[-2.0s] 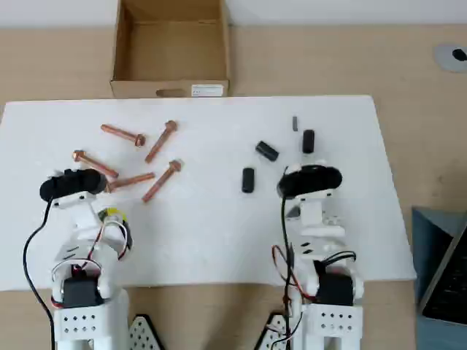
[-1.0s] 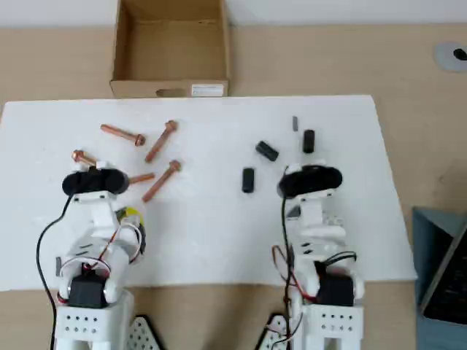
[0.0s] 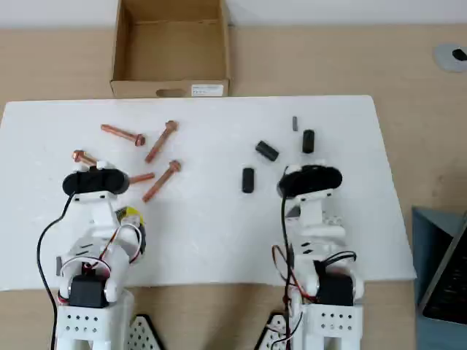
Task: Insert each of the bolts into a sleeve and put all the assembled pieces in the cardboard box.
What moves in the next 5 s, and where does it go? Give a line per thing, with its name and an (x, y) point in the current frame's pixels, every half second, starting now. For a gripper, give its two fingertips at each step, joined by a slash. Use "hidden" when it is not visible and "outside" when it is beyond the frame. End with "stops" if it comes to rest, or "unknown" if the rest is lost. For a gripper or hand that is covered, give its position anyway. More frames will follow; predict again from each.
black sleeve: (309, 141) (309, 141) (309, 141) (309, 141) hidden hidden hidden hidden (304, 140) (307, 132) (309, 124)
left gripper: (118, 211)/(128, 208) (118, 211)/(128, 208) (115, 209)/(124, 206) (107, 204)/(115, 201) (91, 186)/(103, 184) (85, 169)/(99, 168) (82, 165)/(95, 164) (79, 162)/(92, 160) (76, 159)/(89, 157) stops
right gripper: (301, 197)/(311, 195) (301, 197)/(311, 195) (304, 197)/(315, 195) (314, 197)/(325, 195) (322, 167)/(338, 166) (314, 141)/(334, 140) (308, 141)/(327, 140) (301, 141)/(320, 140) (297, 140)/(315, 138) (300, 132)/(315, 131) (302, 125)/(316, 123)

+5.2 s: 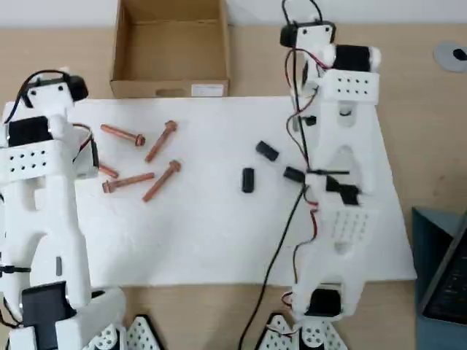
copper bolt: (161, 141) (161, 141) (161, 141) (161, 141) (158, 141) (157, 140) (155, 139) (155, 130) (145, 124) (126, 144) (125, 160)
left gripper: (76, 157)/(89, 155) (119, 142)/(134, 142) (146, 136)/(165, 138) (151, 134)/(171, 137) (151, 133)/(166, 135) (151, 132)/(163, 135) (151, 131)/(161, 133) (151, 120)/(161, 122) (141, 111)/(151, 112) (120, 131)/(132, 131) (116, 152)/(128, 152)
right gripper: (304, 122)/(317, 120) (322, 130)/(335, 128) (329, 154)/(343, 154) (327, 165)/(341, 164) (327, 165)/(341, 164) (327, 165)/(341, 164) (327, 166)/(341, 165) (331, 167)/(345, 167) (339, 172)/(353, 172) (340, 180)/(355, 179) (318, 186)/(333, 183)

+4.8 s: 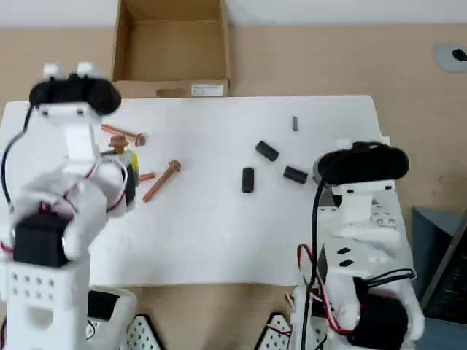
black sleeve: hidden hidden (226, 193) (221, 196) (212, 200) (207, 204) (208, 204) (209, 206) hidden (217, 201) (240, 182)
copper bolt: (120, 158) (132, 163) (144, 169) (162, 174) (185, 179) (187, 180) (192, 190) (201, 202) (205, 207) (217, 202) (240, 183)
left gripper: (112, 151)/(125, 151) (120, 154)/(132, 152) (128, 158)/(140, 154) (145, 162)/(157, 157) (169, 166)/(181, 162) (172, 168)/(185, 163) (178, 183)/(191, 179) (188, 194)/(203, 193) (184, 185)/(210, 190) (153, 172)/(171, 173) (107, 180)/(116, 175)
right gripper: (338, 184)/(352, 182) (289, 190)/(303, 186) (241, 197)/(254, 190) (217, 202)/(229, 194) (208, 206)/(219, 197) (203, 211)/(214, 201) (203, 211)/(214, 201) (204, 212)/(215, 202) (204, 213)/(215, 203) (212, 206)/(223, 196) (237, 158)/(249, 151)

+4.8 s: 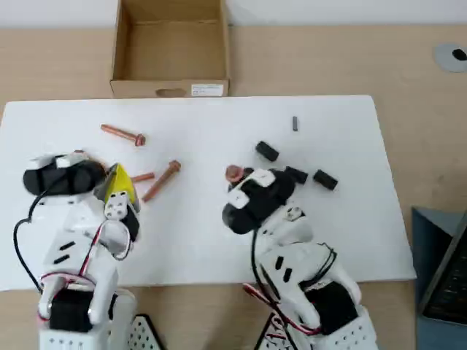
black sleeve: (240, 182) hidden hidden hidden hidden hidden hidden hidden hidden (204, 77) (204, 77)
copper bolt: (240, 183) hidden hidden hidden hidden hidden hidden hidden hidden (204, 75) (204, 75)
left gripper: (108, 171)/(118, 165) (105, 194)/(113, 190) (104, 198)/(112, 195) stops
right gripper: (235, 187)/(247, 179) (240, 115)/(252, 109) (211, 72)/(223, 66) (189, 59)/(200, 52) (188, 61)/(199, 53) (189, 63)/(204, 51) (193, 64)/(211, 50) (211, 74)/(228, 63) (230, 107)/(248, 98) (247, 136)/(265, 127) (255, 152)/(273, 142)

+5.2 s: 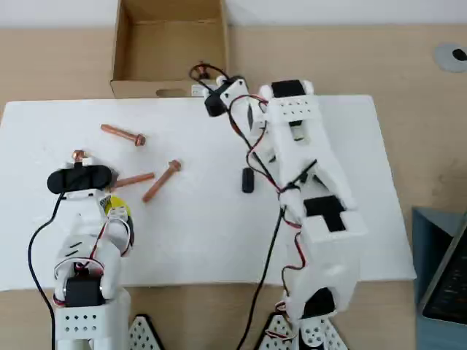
left gripper: (104, 198)/(112, 195) (104, 198)/(112, 195) (104, 198)/(112, 195) (104, 198)/(112, 195) (104, 194)/(113, 191) (114, 192)/(124, 191) (132, 182)/(144, 185) (148, 167)/(163, 173) (153, 163)/(170, 172) (156, 165)/(174, 174) (159, 168)/(173, 177)
right gripper: (257, 155)/(275, 145) (263, 157)/(272, 147) (261, 146)/(271, 137) (268, 118)/(279, 110) (288, 148)/(301, 143) (313, 183)/(327, 181) (325, 199)/(339, 198) stops

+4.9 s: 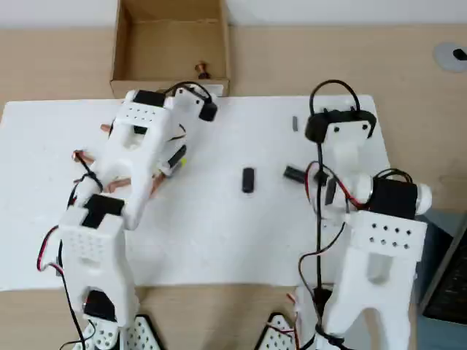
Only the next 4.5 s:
copper bolt: (160, 180) (161, 179) (163, 160) (159, 163) (154, 165) (150, 168) (161, 167) (173, 167) (182, 169) (185, 172)
left gripper: (158, 168)/(173, 177) (163, 168)/(171, 174) (165, 149)/(174, 155) (158, 152)/(167, 155) (150, 156)/(161, 156) (143, 160)/(155, 156) (149, 159)/(162, 155) (156, 158)/(169, 153) (164, 160)/(177, 154) (168, 162)/(181, 157)
right gripper: (327, 201)/(341, 201) (327, 201)/(341, 201) (328, 206)/(341, 206) (316, 198)/(330, 197) (304, 190)/(318, 188) (292, 182)/(306, 179) (256, 193)/(269, 186) (220, 203)/(231, 194) (204, 205)/(215, 195) (203, 204)/(214, 194)

